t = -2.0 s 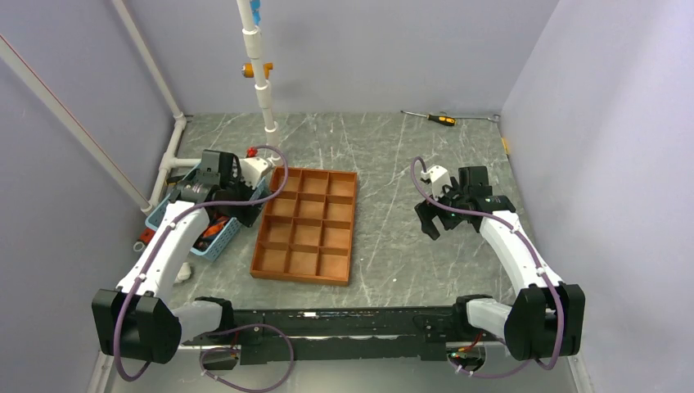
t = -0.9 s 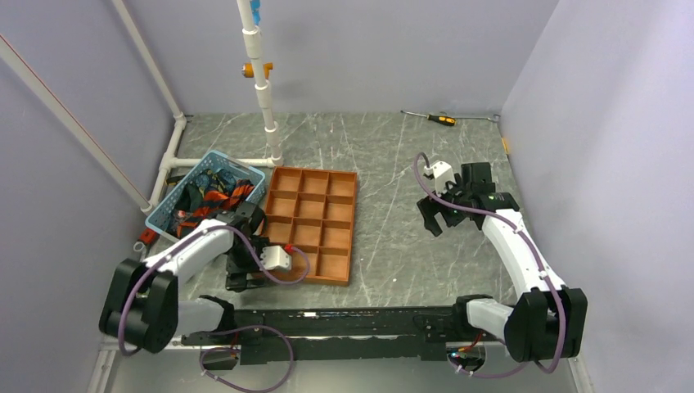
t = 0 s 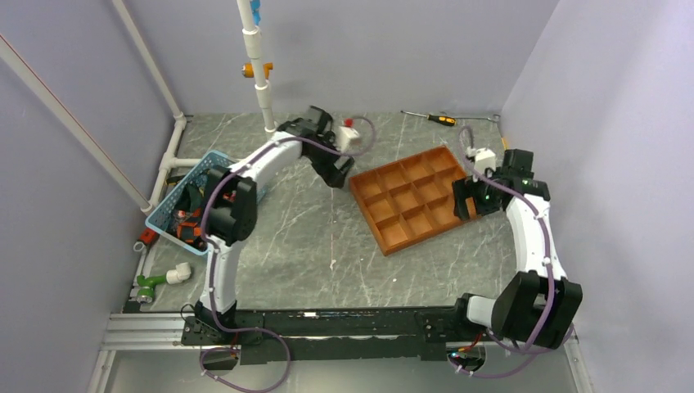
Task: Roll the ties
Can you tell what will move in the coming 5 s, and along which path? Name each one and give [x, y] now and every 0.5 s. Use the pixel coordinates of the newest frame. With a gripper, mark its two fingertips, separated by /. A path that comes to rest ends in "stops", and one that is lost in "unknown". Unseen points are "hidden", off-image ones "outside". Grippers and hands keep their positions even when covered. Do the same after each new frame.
orange compartment tray: [416, 199] [418, 198] [410, 194] [384, 161] [376, 139] stops
orange and navy striped tie: [213, 211] [213, 211] [213, 211] [213, 211] [213, 211] [213, 213] [213, 212] [211, 200] [200, 191] [198, 203] [204, 201]
robot's left gripper: [328, 169]/[342, 186] [276, 161]/[295, 178] [252, 158]/[275, 171] [226, 157]/[253, 168] [213, 169]/[240, 179] [187, 206]/[213, 214] [198, 228]/[214, 236] [192, 197]/[195, 198] [172, 184]/[176, 184] [203, 183]/[218, 203] [218, 191]/[221, 199]
robot's right gripper: [455, 213]/[483, 203] [458, 264]/[476, 252] [418, 243]/[443, 232] [377, 200]/[403, 201] [359, 170]/[384, 172] [362, 176]/[386, 169] [381, 179]/[406, 173] [384, 181]/[409, 174] [385, 182]/[410, 174] [388, 185]/[413, 177] [393, 186]/[418, 179]

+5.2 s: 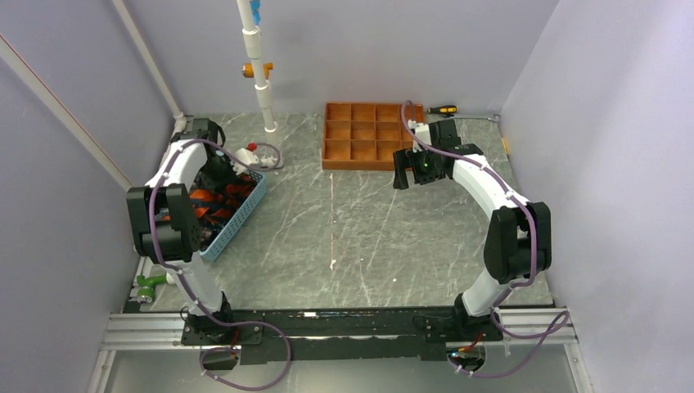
orange and navy striped tie: [206, 201] [214, 129] [308, 147] [326, 199] [328, 220] [330, 233] [344, 212] [343, 177] [333, 141] [328, 123] [332, 130]
robot's left gripper: [220, 192]/[220, 192] [213, 105]/[213, 105] [288, 109]/[294, 123] [284, 207]/[288, 228] [327, 189]/[330, 207] [342, 205]/[341, 213] [348, 179]/[348, 179] [347, 79]/[347, 79] [329, 21]/[329, 21] [315, 4]/[315, 4] outside
robot's right gripper: [395, 186]/[420, 179] [395, 181]/[420, 175] [416, 171]/[442, 168] [420, 199]/[443, 192] [418, 203]/[437, 201] [430, 200]/[451, 198] [429, 189]/[451, 187] [405, 154]/[428, 141] [366, 191]/[383, 169] [338, 197]/[353, 174] [320, 178]/[320, 177]

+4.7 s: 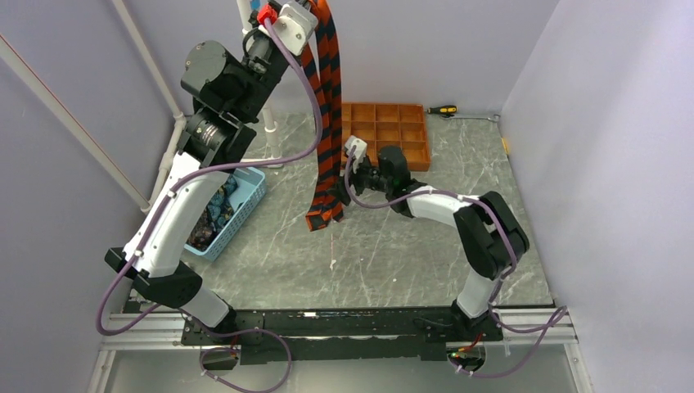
orange and navy striped tie: [325, 122] [336, 137] [362, 202] [349, 239] [351, 240] [353, 241] [360, 239] [372, 236] [375, 233] [375, 232] [381, 232]
robot's left gripper: outside [269, 14]/[269, 14] [259, 148]/[259, 148] [234, 188]/[244, 193] [284, 195]/[292, 216] [306, 224]/[302, 244] [299, 235]/[299, 237] [312, 224]/[312, 225] [310, 204]/[309, 221] [299, 206]/[293, 233] [311, 208]/[303, 229]
robot's right gripper: [326, 191]/[340, 167] [345, 181]/[345, 180] [434, 240]/[434, 240] [438, 228]/[443, 213] [452, 247]/[458, 243] [447, 253]/[451, 252] [461, 259]/[463, 259] [480, 258]/[484, 256] [466, 233]/[479, 223] [431, 249]/[443, 236] [459, 251]/[464, 244]

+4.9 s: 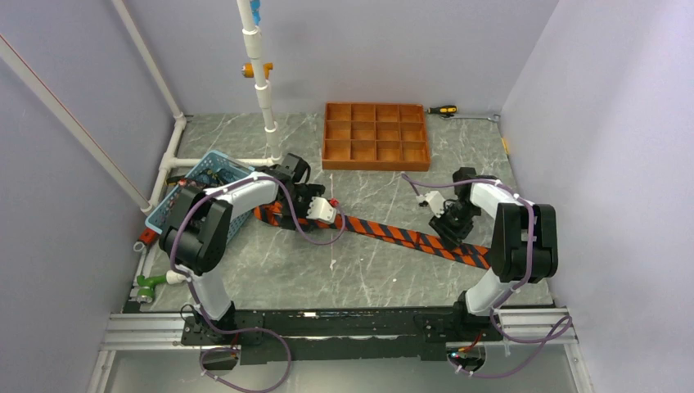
orange and navy striped tie: [376, 231] [397, 233] [406, 232] [406, 230] [406, 230] [404, 229] stops
robot's left gripper: [308, 203]/[300, 228] [314, 223]/[306, 240] [304, 214]/[304, 214] [305, 191]/[304, 195] [314, 186]/[306, 209] [324, 198]/[315, 213] [315, 223]/[314, 226] [315, 226]/[314, 230] stops
robot's right gripper: [450, 251]/[455, 244] [482, 257]/[486, 250] [483, 257]/[487, 251] [485, 258]/[488, 253] [485, 258]/[488, 253] [487, 256]/[490, 251] [490, 230]/[493, 225] [498, 219]/[506, 207] [484, 220]/[498, 215] [490, 218]/[491, 218] [489, 231]/[497, 230]

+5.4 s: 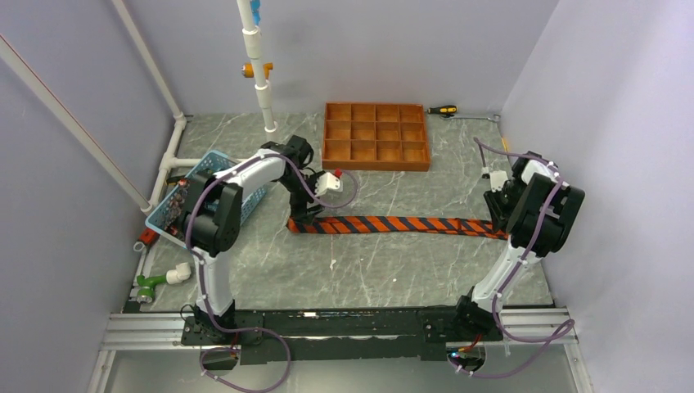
robot's left gripper: [314, 204]/[312, 225] [313, 193]/[317, 217] [341, 198]/[334, 224] [336, 210]/[331, 224] [325, 224]/[324, 228] [311, 201]/[315, 217] [261, 154]/[283, 169] [266, 172]/[286, 180] [300, 206]/[311, 208] [322, 222]/[330, 219] [320, 222]/[328, 215]
robot's right gripper: [495, 231]/[503, 229] [512, 228]/[528, 221] [492, 203]/[516, 190] [468, 198]/[488, 184] [435, 211]/[448, 195] [391, 226]/[398, 203] [369, 236]/[372, 213] [368, 224]/[369, 216] [368, 217]/[376, 196] [382, 173]/[400, 151] [388, 178]/[407, 158]

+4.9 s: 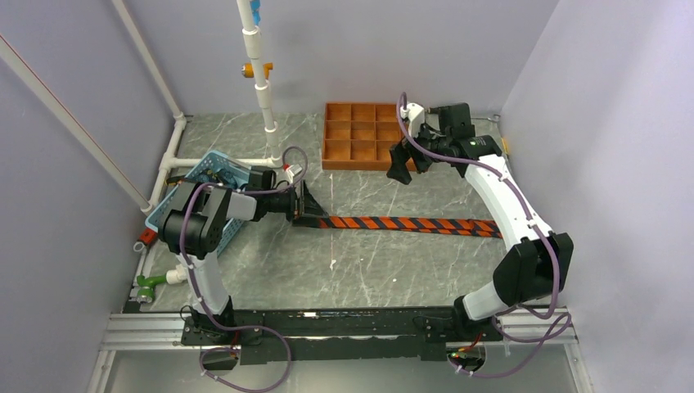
robot's left gripper: [319, 222]/[328, 215] [318, 222]/[325, 215] [317, 221]/[323, 214] [295, 182]/[308, 181] [287, 212]/[298, 210] [292, 215]/[302, 213] [298, 212]/[303, 211] [316, 213]/[316, 213] [336, 216]/[336, 216] stops
robot's right gripper: [388, 173]/[407, 153] [390, 185]/[407, 166] [391, 189]/[408, 169] [386, 190]/[399, 183] [344, 206]/[345, 206] [328, 215]/[329, 215] [329, 219]/[330, 219] [331, 217]/[335, 217] [345, 216]/[353, 217] [346, 220]/[353, 220] [341, 218]/[346, 218]

